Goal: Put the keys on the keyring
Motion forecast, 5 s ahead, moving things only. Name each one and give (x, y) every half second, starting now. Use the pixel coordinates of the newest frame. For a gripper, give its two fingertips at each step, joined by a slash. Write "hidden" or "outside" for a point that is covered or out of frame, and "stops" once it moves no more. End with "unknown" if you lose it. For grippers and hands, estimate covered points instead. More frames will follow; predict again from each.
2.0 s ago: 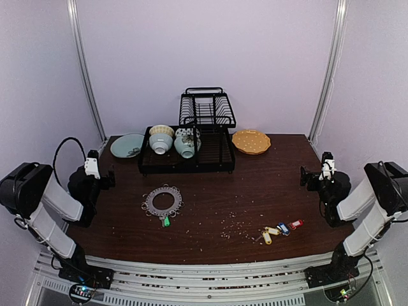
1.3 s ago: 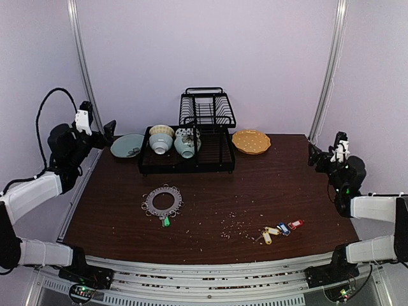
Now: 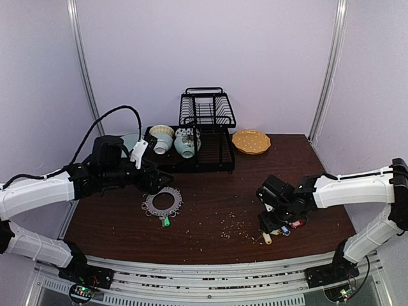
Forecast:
key with yellow tag: (265, 237) (265, 237) (265, 238) (253, 231) (237, 217) (221, 204) (209, 194) (208, 193) stops
robot's left gripper: (156, 167)/(173, 179) (160, 167)/(177, 180) (160, 167)/(176, 180) (160, 166)/(177, 180) (191, 172)/(195, 190) (208, 182)/(208, 190) (205, 184)/(205, 184) (198, 177)/(198, 177) (197, 175)/(198, 190) (203, 180)/(204, 185) (204, 182)/(204, 189)
robot's right gripper: (262, 226)/(273, 221) (262, 230)/(270, 226) (264, 230)/(265, 229) (257, 223)/(257, 223) (227, 191)/(227, 191) (212, 187)/(212, 187) (209, 183)/(209, 183) (211, 185)/(211, 185) (210, 181)/(210, 181) stops

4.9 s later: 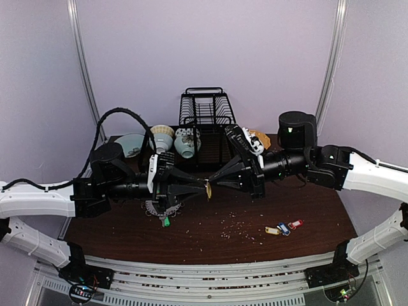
key with yellow tag: (208, 190) (207, 193) (208, 184) (194, 184) (194, 187) (196, 176) (208, 171) (203, 157) (204, 158) (203, 157) (201, 155)
robot's left gripper: (203, 182)/(204, 189) (205, 184)/(205, 184) (203, 179)/(203, 179) (187, 175)/(187, 175) (189, 177)/(189, 177) (191, 169)/(191, 169) (205, 169)/(205, 169) (200, 154)/(200, 154) stops
robot's right gripper: (210, 181)/(210, 181) (210, 181)/(210, 181) (216, 188)/(215, 176) (218, 177)/(216, 163) (207, 184)/(204, 173) (206, 174)/(204, 166) (207, 150)/(208, 142) (204, 143)/(207, 138) (205, 144)/(210, 141) (203, 150)/(205, 149) (201, 152)/(202, 151)

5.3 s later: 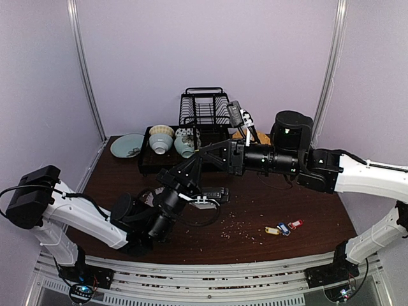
key with yellow tag: (200, 154) (201, 154) (202, 156) (203, 157) (205, 159) (209, 161) (208, 159) (206, 160) stops
robot's left gripper: (199, 155)/(199, 155) (199, 154)/(199, 154) (202, 158)/(202, 158) (202, 158)/(202, 158) (202, 158)/(202, 158) (201, 155)/(205, 161) (172, 138)/(190, 153) (197, 145)/(201, 155) (199, 149)/(201, 157) (201, 148)/(203, 154) (203, 152)/(205, 160)
robot's right gripper: (201, 151)/(203, 150) (202, 149)/(202, 149) (201, 150)/(201, 150) (203, 152)/(204, 151) (203, 151)/(203, 151) (208, 148)/(208, 148) stops

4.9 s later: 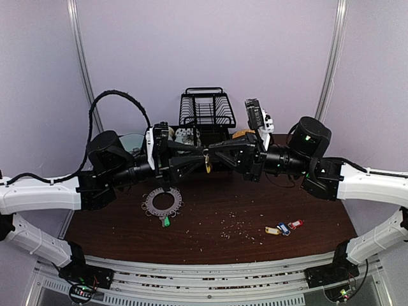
robot's right gripper: (210, 148)/(210, 148) (210, 148)/(210, 148) (211, 147)/(211, 147) (211, 147)/(211, 147) (210, 149)/(210, 149) (210, 149)/(210, 149) (213, 156)/(213, 151) (210, 161)/(212, 153) (208, 161)/(208, 155) (208, 156)/(208, 156) (209, 155)/(209, 155)

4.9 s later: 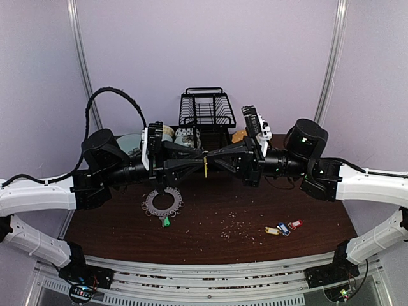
key with yellow tag: (205, 164) (219, 164) (234, 174) (240, 178) stops
large grey metal keyring disc: (163, 201) (163, 201) (163, 201) (165, 199) (170, 205) (175, 212) (175, 212) (175, 212) (175, 215) stops
key with green tag: (166, 221) (166, 221) (165, 220) (164, 217) (165, 222) (170, 229) (170, 229) (170, 229) (168, 231) stops
robot's left gripper: (201, 152)/(202, 162) (171, 137)/(186, 150) (143, 177)/(161, 185) (151, 185)/(165, 193) (161, 196)/(168, 202) (167, 195)/(177, 206) (170, 183)/(173, 192) (169, 188)/(167, 198) (175, 190)/(173, 199) (179, 194)/(176, 203) (180, 189)/(177, 199)
robot's right gripper: (208, 156)/(208, 156) (223, 152)/(223, 152) (239, 167)/(239, 167) (244, 171)/(244, 171) stops

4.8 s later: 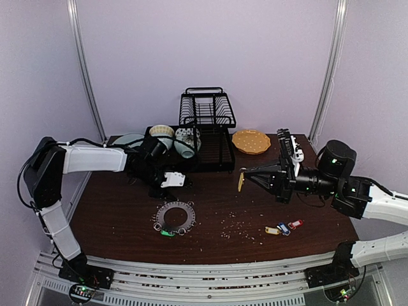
large grey metal keyring disc: (175, 217) (175, 217) (176, 217) (175, 203) (169, 178) (165, 166) (165, 166) (163, 166) (164, 176) (164, 180) (164, 180)
key with green tag: (168, 233) (168, 233) (169, 233) (174, 222) (177, 195) (173, 181) (169, 183) (168, 183) hidden hidden hidden
robot's left gripper: (178, 190)/(175, 200) (180, 197)/(176, 206) (180, 200)/(178, 205) (176, 195)/(176, 195) (163, 162)/(163, 162) (160, 153)/(160, 153) (159, 151)/(159, 151) (159, 149)/(159, 151) (157, 140)/(158, 155) (133, 155)/(148, 160) (138, 171)/(151, 170)

